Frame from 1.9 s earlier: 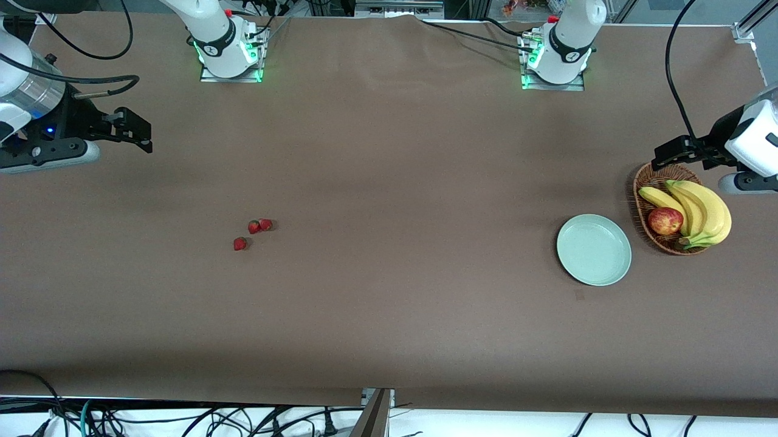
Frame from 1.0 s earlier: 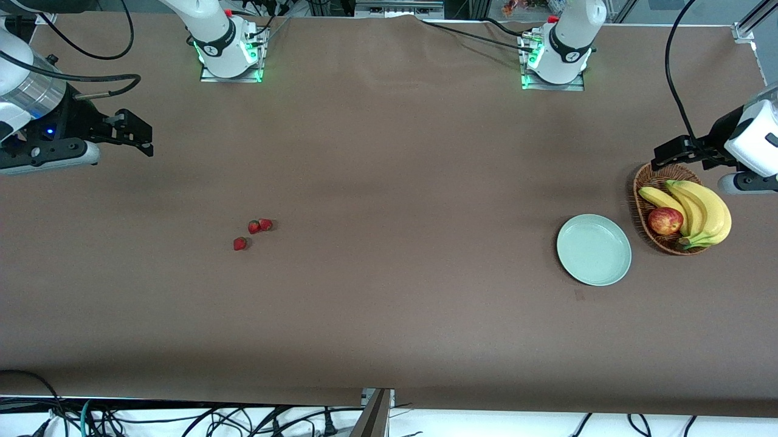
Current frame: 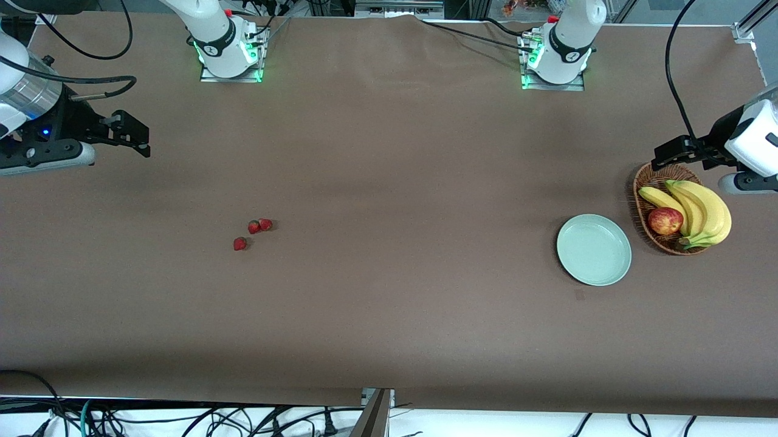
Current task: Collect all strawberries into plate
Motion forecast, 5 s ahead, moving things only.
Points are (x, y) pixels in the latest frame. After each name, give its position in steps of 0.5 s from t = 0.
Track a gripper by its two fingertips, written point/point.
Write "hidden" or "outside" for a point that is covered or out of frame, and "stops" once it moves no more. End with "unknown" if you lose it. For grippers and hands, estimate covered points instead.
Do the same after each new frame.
red strawberry: (239, 244) (239, 244) (239, 244) (239, 244) (239, 244) (239, 244) (239, 244) (239, 249) hidden (412, 221) hidden
robot's left gripper: (654, 166)/(700, 165) (656, 168)/(703, 166) (657, 169)/(704, 167) (657, 170)/(703, 168) (657, 170)/(704, 168) (657, 170)/(704, 168) (657, 171)/(703, 169) (657, 171)/(703, 169) (656, 172)/(702, 170) (640, 186)/(684, 185) (609, 226)/(648, 226)
robot's right gripper: (96, 162)/(147, 155) (100, 164)/(150, 157) (152, 193)/(194, 186) (203, 240)/(238, 233) (221, 244)/(252, 238) (226, 244)/(249, 240) (234, 247)/(244, 245) (236, 250)/(248, 249) (294, 238)/(306, 238) (375, 226)/(387, 228) (430, 222)/(440, 225)

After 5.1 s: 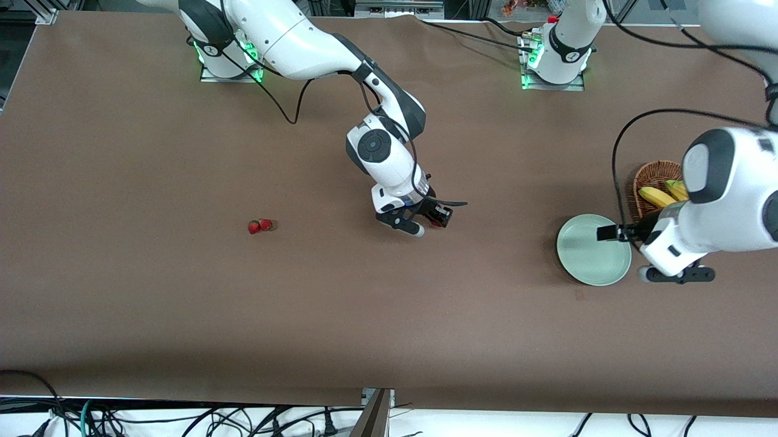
robot's left gripper: (597, 237)/(635, 237) (544, 256)/(579, 258) (489, 252)/(523, 254) (455, 256)/(487, 257) (432, 250)/(463, 252) (429, 239)/(460, 241) (434, 236)/(462, 237) (438, 236)/(453, 236) (459, 248)/(470, 247) (555, 266)/(567, 266) (591, 242)/(604, 243)
robot's right gripper: (434, 221)/(445, 225) (413, 222)/(443, 231) (343, 244)/(378, 246) (254, 257)/(288, 253) (221, 240)/(251, 238) (224, 231)/(251, 231) (234, 233)/(258, 233) (241, 231)/(259, 232) (247, 228)/(257, 229) (247, 232)/(257, 233) (280, 240)/(292, 239)

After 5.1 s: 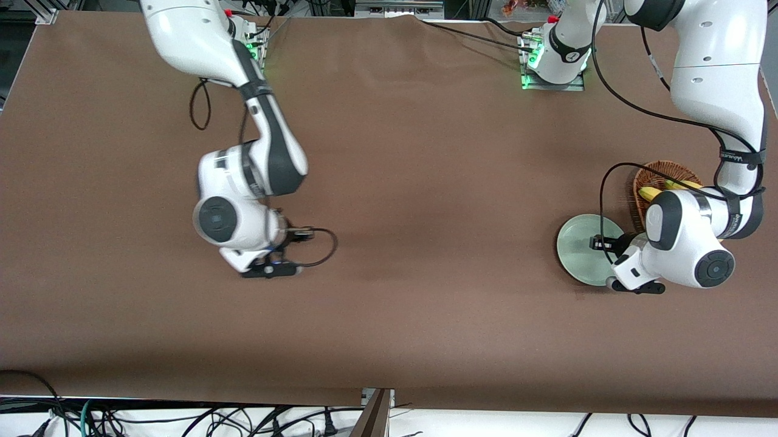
robot's left gripper: (591, 240)/(606, 242) (591, 234)/(617, 238) (555, 241)/(587, 249) (522, 239)/(554, 243) (492, 229)/(524, 233) (449, 223)/(481, 227) (429, 219)/(460, 225) (428, 219)/(458, 225) (433, 222)/(454, 226) (450, 230)/(452, 231) (463, 241)/(476, 242)
robot's right gripper: (289, 239)/(301, 238) (367, 224)/(379, 225) (417, 217)/(428, 220) (434, 220)/(449, 225) (407, 223)/(432, 232) (323, 239)/(353, 241) (253, 249)/(282, 245) (247, 228)/(272, 226) (250, 221)/(271, 219) (254, 221)/(272, 219) (258, 221)/(269, 221)

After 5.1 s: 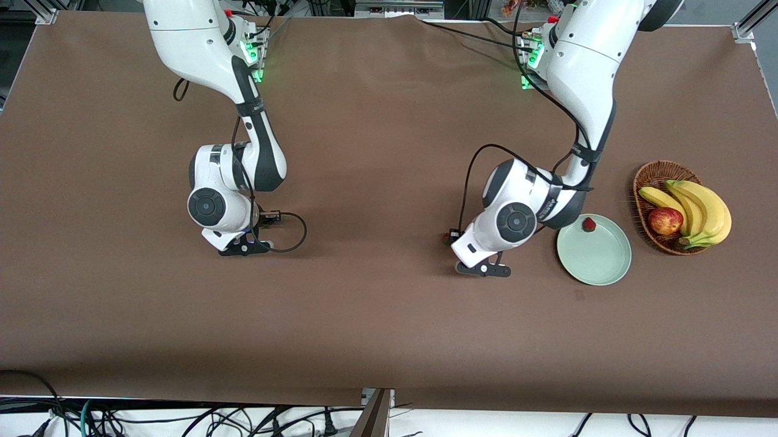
red strawberry: (446, 237) hidden hidden hidden hidden hidden hidden (588, 274) hidden (590, 274) (590, 274)
red strawberry: hidden hidden hidden hidden hidden hidden hidden hidden (461, 223) (467, 209) (466, 208)
robot's left gripper: (459, 240)/(475, 242) (436, 234)/(468, 237) (437, 240)/(460, 242) (444, 241)/(454, 242) (499, 261)/(509, 263) (573, 260)/(583, 264) (585, 248)/(596, 252) (568, 249)/(597, 260) (537, 248)/(567, 255) (512, 243)/(542, 248) (473, 222)/(503, 226)
robot's right gripper: (258, 222)/(268, 221) (263, 228)/(274, 227) (270, 232)/(281, 231) (277, 229)/(288, 228) (283, 230)/(294, 229) (303, 226)/(314, 226) (376, 217)/(387, 218) (433, 220)/(443, 222) (453, 220)/(471, 226) (396, 227)/(428, 236) (339, 220)/(375, 229)

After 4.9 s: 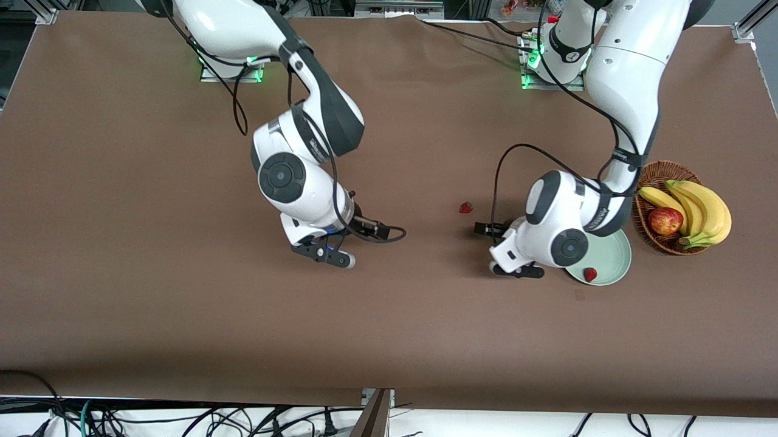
robot's left gripper: (481, 227)/(511, 230) (454, 201)/(484, 209) (455, 197)/(483, 210) (454, 200)/(480, 216) (454, 198)/(480, 214) (458, 195)/(481, 210) (461, 197)/(478, 209) (460, 198)/(475, 208) (461, 201)/(470, 206) (507, 229)/(516, 233) (552, 225)/(562, 228)
robot's right gripper: (346, 226)/(380, 236) (308, 199)/(349, 203) (258, 177)/(300, 177) (186, 160)/(230, 157) (162, 157)/(208, 153) (128, 164)/(174, 160) (114, 167)/(162, 163) (114, 172)/(162, 168) (108, 173)/(157, 171) stops

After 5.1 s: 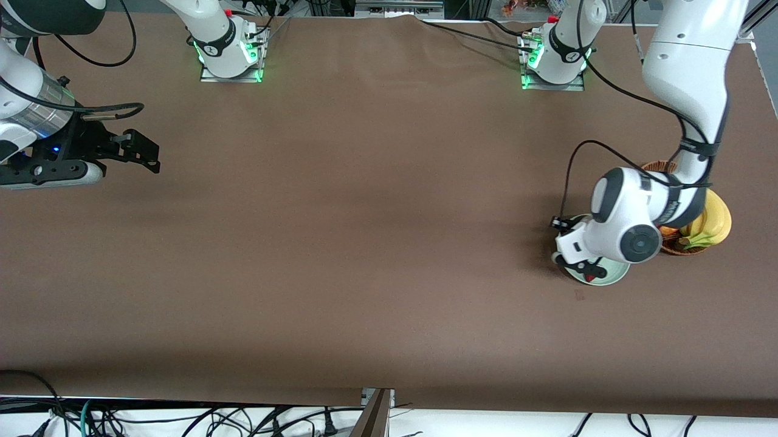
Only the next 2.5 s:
robot's left gripper: (558, 225)/(568, 228) (570, 224)/(589, 230) (578, 237)/(611, 249) (625, 231)/(671, 244) (644, 170)/(695, 173) (631, 165)/(678, 166)

